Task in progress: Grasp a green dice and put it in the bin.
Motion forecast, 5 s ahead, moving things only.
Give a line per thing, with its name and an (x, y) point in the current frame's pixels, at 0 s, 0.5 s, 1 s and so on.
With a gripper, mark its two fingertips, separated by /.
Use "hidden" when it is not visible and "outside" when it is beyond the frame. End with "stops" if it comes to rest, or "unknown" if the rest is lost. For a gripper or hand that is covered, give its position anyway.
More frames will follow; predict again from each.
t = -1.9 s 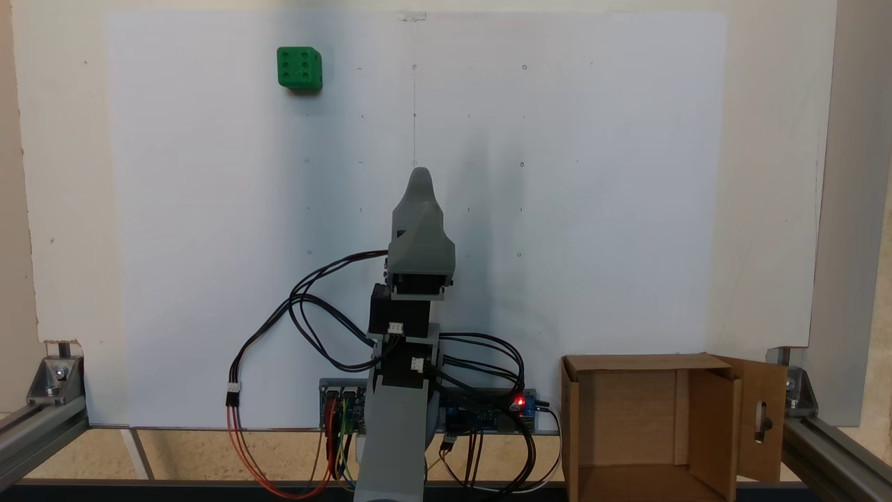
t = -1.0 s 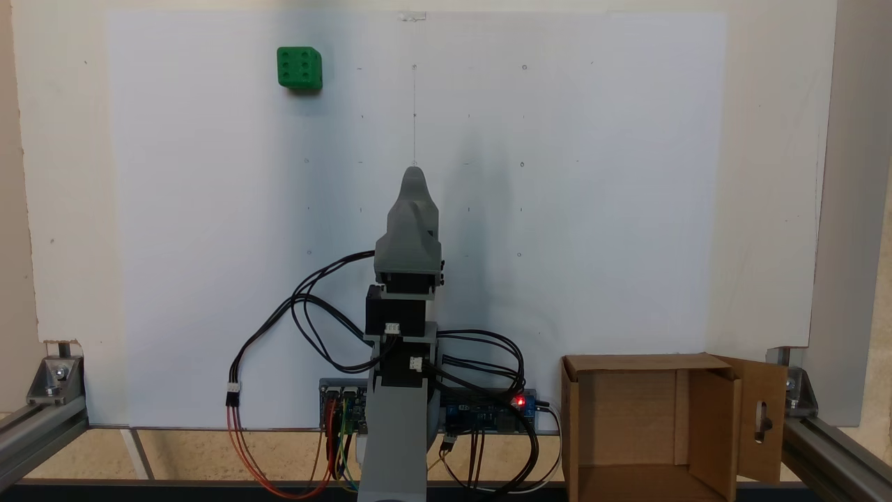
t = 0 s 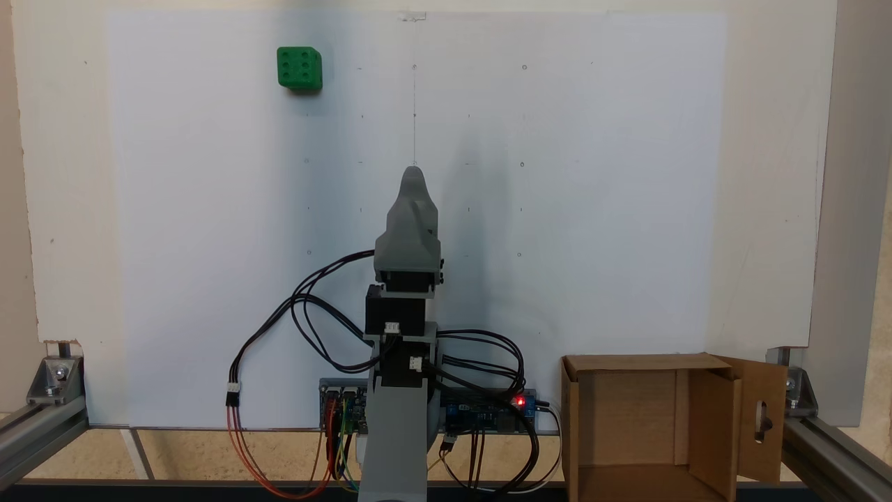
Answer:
gripper: (394, 267)/(402, 219) (413, 140)/(419, 140) (416, 94)/(419, 136) (349, 64)/(362, 123) (271, 19)/(285, 88) outside/(239, 41) outside/(230, 27) outside/(246, 31) outside/(257, 22) outside/(258, 20) outside/(267, 27)

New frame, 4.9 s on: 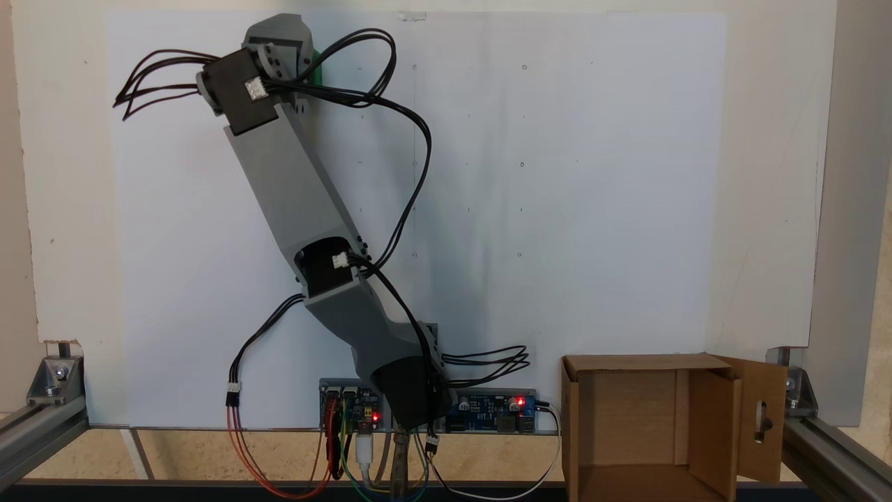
green dice: (300, 70) hidden hidden hidden hidden (300, 70) hidden hidden (636, 288) (642, 336) (649, 383)
gripper: outside/(263, 24) outside/(275, 32) outside/(277, 30) outside/(275, 20) outside/(280, 17) outside/(284, 19) outside/(261, 9) (513, 46)/(495, 73) (766, 322)/(732, 328) (744, 457)/(714, 456) (763, 458)/(703, 458)

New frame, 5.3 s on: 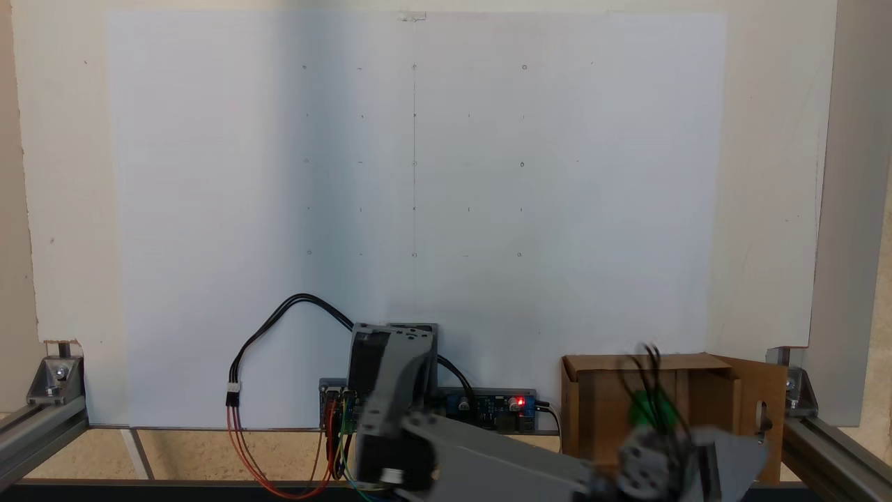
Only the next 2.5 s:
gripper: (839, 485)/(765, 473) (677, 128)/(625, 158) (379, 110)/(387, 133) (391, 143)/(397, 153) (401, 202)/(406, 183) (393, 301)/(398, 239)

